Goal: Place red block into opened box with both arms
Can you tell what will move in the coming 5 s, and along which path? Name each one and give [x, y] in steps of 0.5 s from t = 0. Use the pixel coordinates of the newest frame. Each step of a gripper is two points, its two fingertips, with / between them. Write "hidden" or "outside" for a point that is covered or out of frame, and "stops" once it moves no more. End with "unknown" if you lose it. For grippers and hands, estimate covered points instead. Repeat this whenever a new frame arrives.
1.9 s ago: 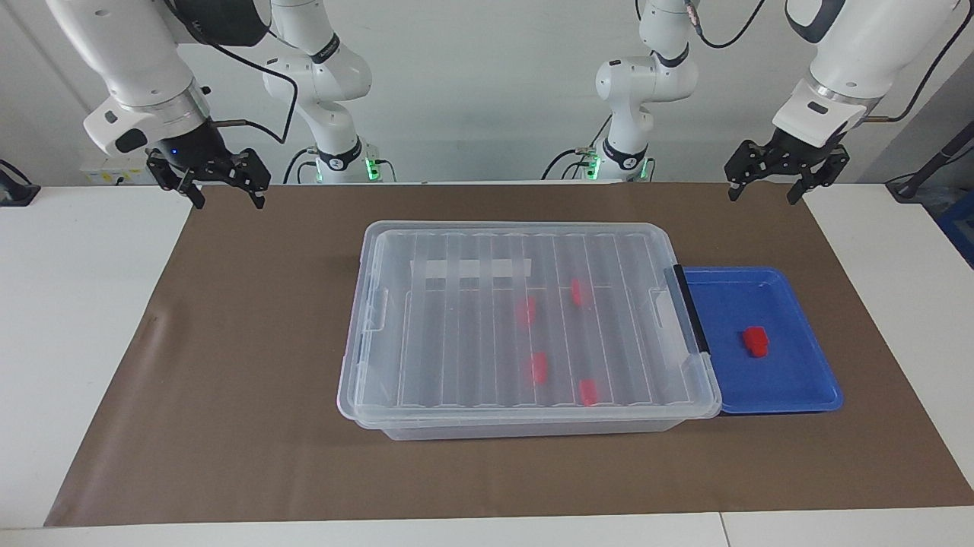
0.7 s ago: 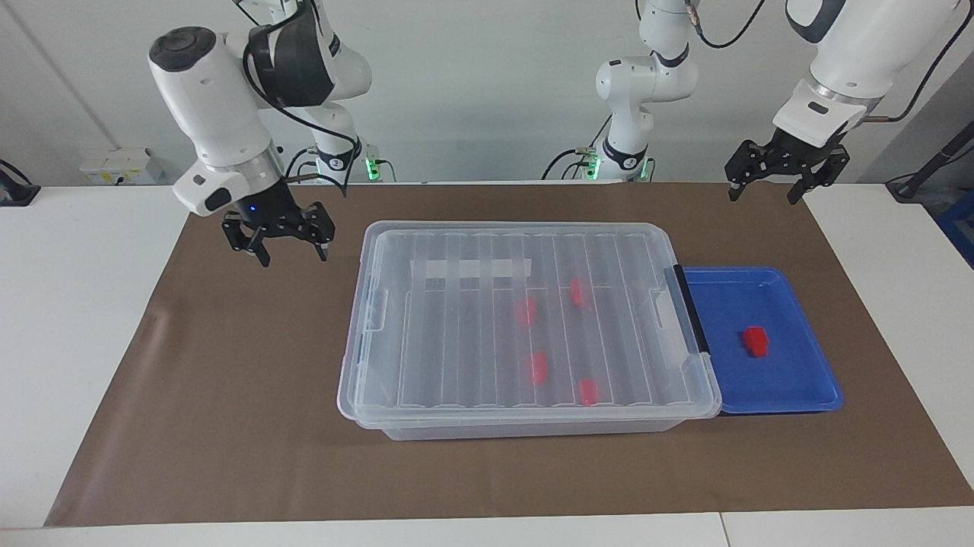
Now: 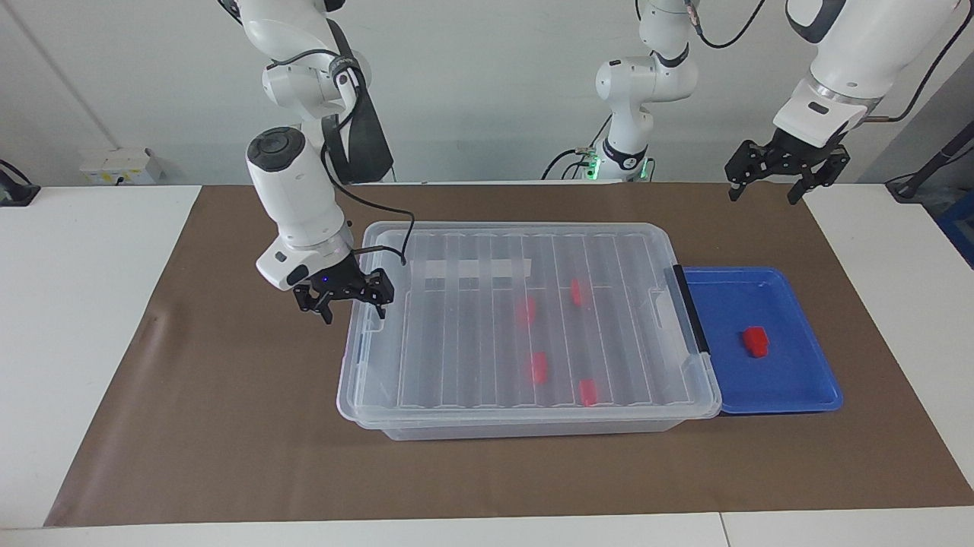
clear plastic lid: [525, 318] [524, 318] [487, 318] [451, 318] [430, 318] [401, 318] stops
red block: [755, 340] [755, 340] [755, 340] [755, 340] [755, 340] [755, 340] [755, 340] [755, 340] [758, 343] [777, 314] [740, 283]
robot's left gripper: [738, 196]/[792, 198] [738, 197]/[793, 199] [740, 208]/[794, 210] [741, 235]/[793, 235] [740, 276]/[787, 273] [744, 304]/[788, 301] [735, 331]/[776, 329] [736, 340]/[772, 337] [748, 343]/[763, 342] [768, 313]/[784, 313] [750, 264]/[767, 262]
robot's right gripper: [331, 320]/[380, 316] [312, 323]/[361, 321] [278, 325]/[329, 326] [244, 323]/[294, 327] [223, 319]/[273, 324] [193, 316]/[244, 322] [187, 314]/[239, 321] [176, 270]/[231, 277] [188, 202]/[242, 207] [216, 208]/[270, 210] [207, 200]/[262, 203]

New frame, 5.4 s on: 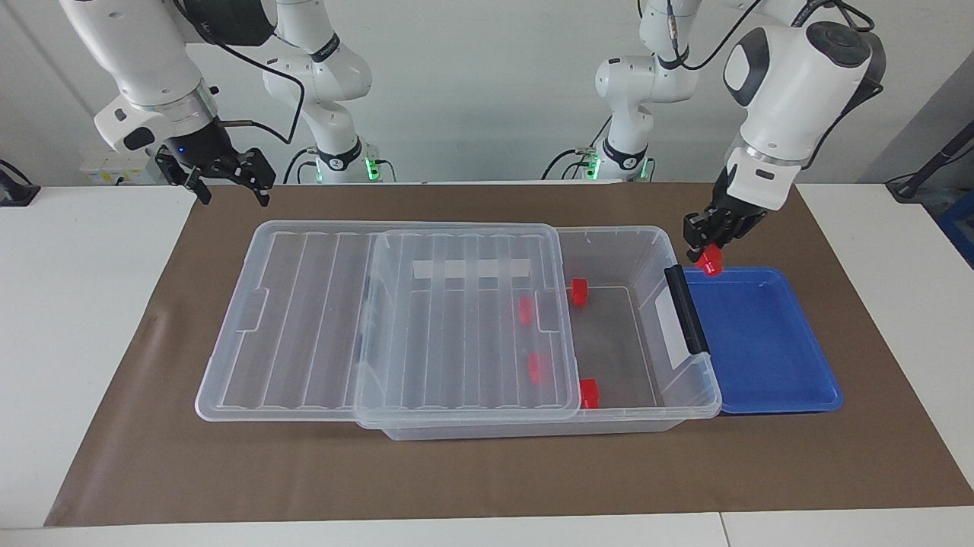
clear plastic lid: [396, 318] [396, 318] [396, 318] [396, 318] [396, 318] [396, 318] [396, 318] [396, 318] [396, 318] [409, 318] [428, 318]
red block: [709, 260] [667, 276] [640, 312] [628, 338] [618, 356] stops
robot's left gripper: [696, 257]/[712, 254] [654, 275]/[670, 271] [629, 312]/[644, 309] [617, 341]/[633, 338] [609, 357]/[624, 354] [598, 357]/[630, 350] [587, 354]/[624, 342] [604, 316]/[642, 301] [638, 265]/[683, 251] [724, 235]/[776, 227] [767, 228]/[821, 225]
robot's right gripper: [209, 200]/[264, 202] [209, 200]/[263, 202] [209, 200]/[263, 202] [209, 200]/[263, 203] [206, 200]/[260, 203] [217, 206]/[252, 207] [231, 208]/[231, 208] [196, 230]/[197, 230] [187, 293]/[187, 293] [217, 331]/[218, 331] [253, 339]/[254, 339]

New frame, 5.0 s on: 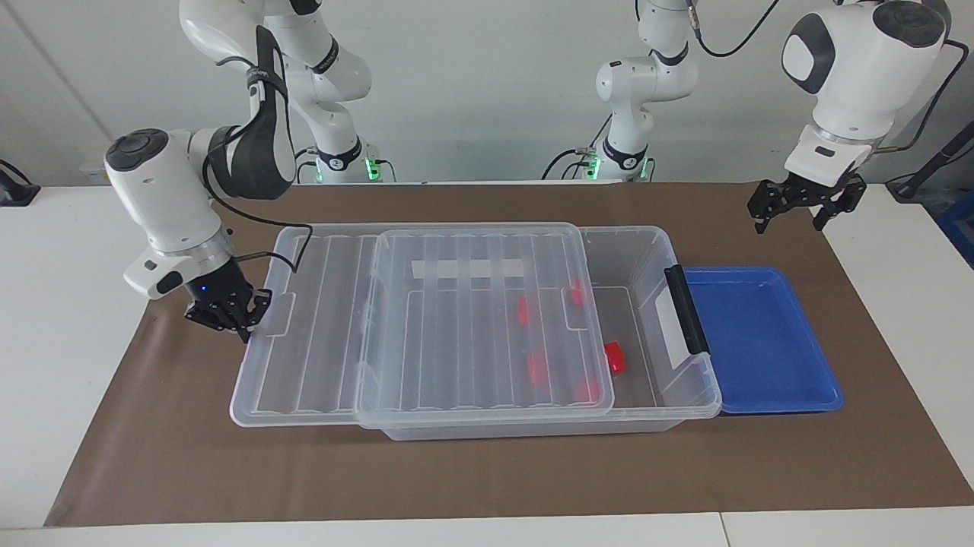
clear plastic lid: [425, 318] [462, 318] [495, 318] [510, 318] stops
robot's right gripper: [249, 339]/[250, 339] [287, 338]/[288, 338] [323, 334]/[323, 334] [338, 331]/[338, 331] [342, 330]/[342, 330] [289, 323]/[308, 320] [216, 256]/[271, 254] [203, 203]/[258, 205] [207, 201]/[262, 203] stops

